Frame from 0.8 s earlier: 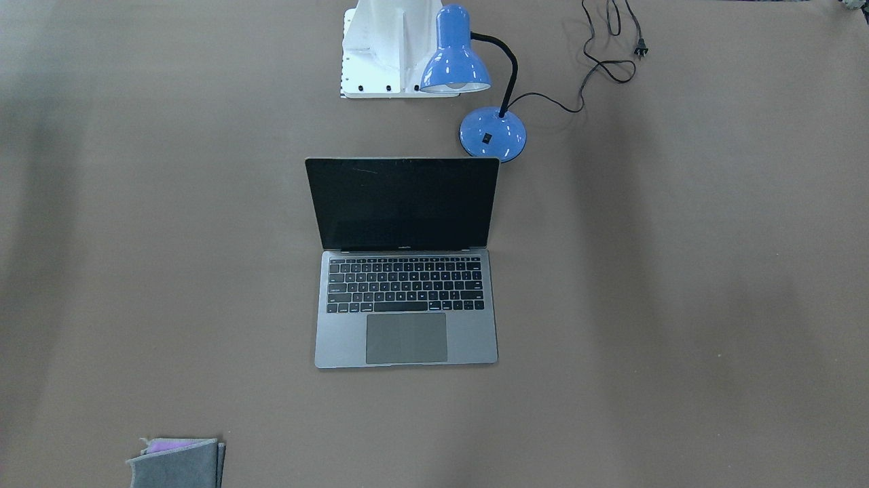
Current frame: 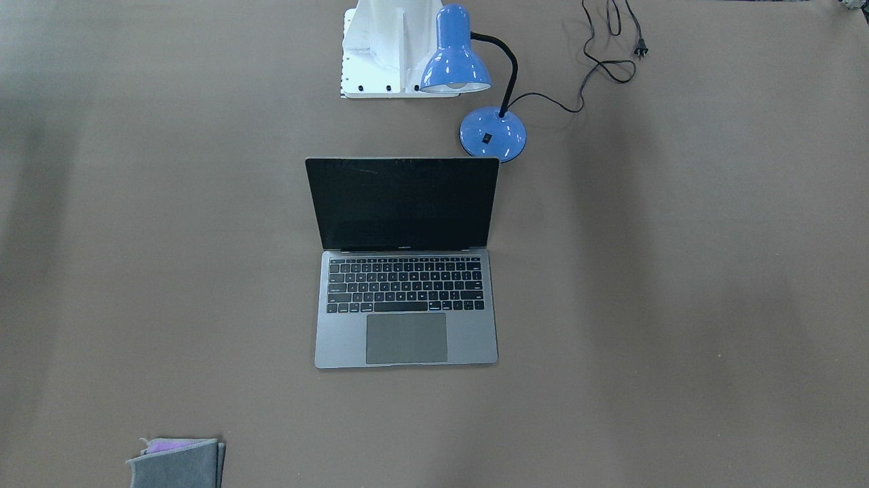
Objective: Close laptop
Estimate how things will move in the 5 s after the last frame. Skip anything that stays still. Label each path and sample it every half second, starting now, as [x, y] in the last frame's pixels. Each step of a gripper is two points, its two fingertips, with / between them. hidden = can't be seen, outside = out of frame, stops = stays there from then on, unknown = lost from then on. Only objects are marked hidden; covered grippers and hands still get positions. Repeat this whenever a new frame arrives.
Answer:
silver laptop: [405, 262] [405, 262] [405, 262] [405, 262] [405, 262] [405, 262] [405, 262] [405, 262] [405, 262] [405, 274] [405, 288]
robot's left gripper: outside outside outside outside/[844, 137] [723, 138]/[697, 133] [578, 130]/[578, 130] [528, 133]/[528, 133] [496, 144]/[496, 144] [483, 158]/[483, 158] [480, 184]/[480, 184] [489, 217]/[489, 217]
robot's right gripper: outside outside outside outside [104, 118]/[67, 132] [241, 111]/[241, 111] [310, 117]/[310, 117] [323, 134]/[323, 134] [327, 149]/[327, 149] [329, 169]/[329, 169] [332, 211]/[332, 211]

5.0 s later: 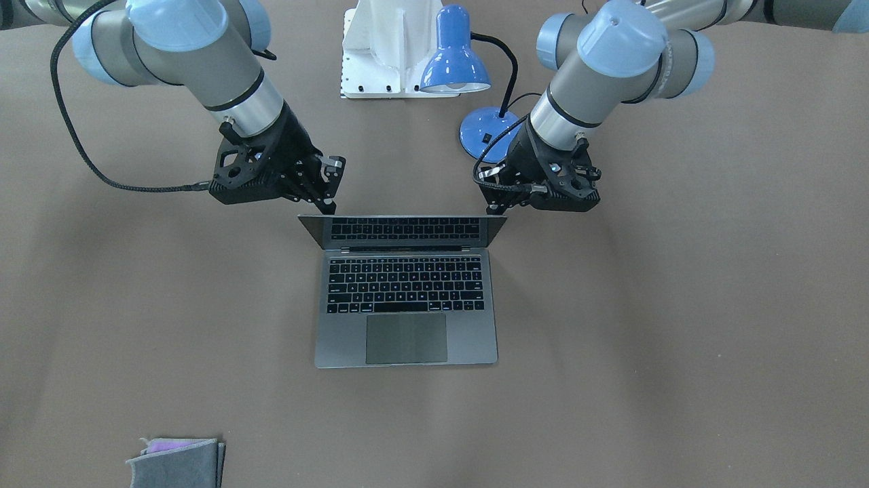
silver laptop: [405, 289] [405, 298] [406, 306] stops
robot's left gripper: [489, 219]/[489, 219] [482, 264]/[482, 264] [485, 302]/[485, 302] [486, 328]/[486, 328] [490, 328]/[490, 328] [616, 291]/[589, 290] [789, 240]/[734, 231] outside/[836, 187] outside/[859, 156] stops
robot's right gripper: [332, 212]/[332, 212] [344, 267]/[344, 267] [346, 306]/[346, 306] [348, 328]/[348, 328] [346, 326]/[346, 326] [247, 314]/[238, 314] [97, 294]/[50, 301] outside outside stops

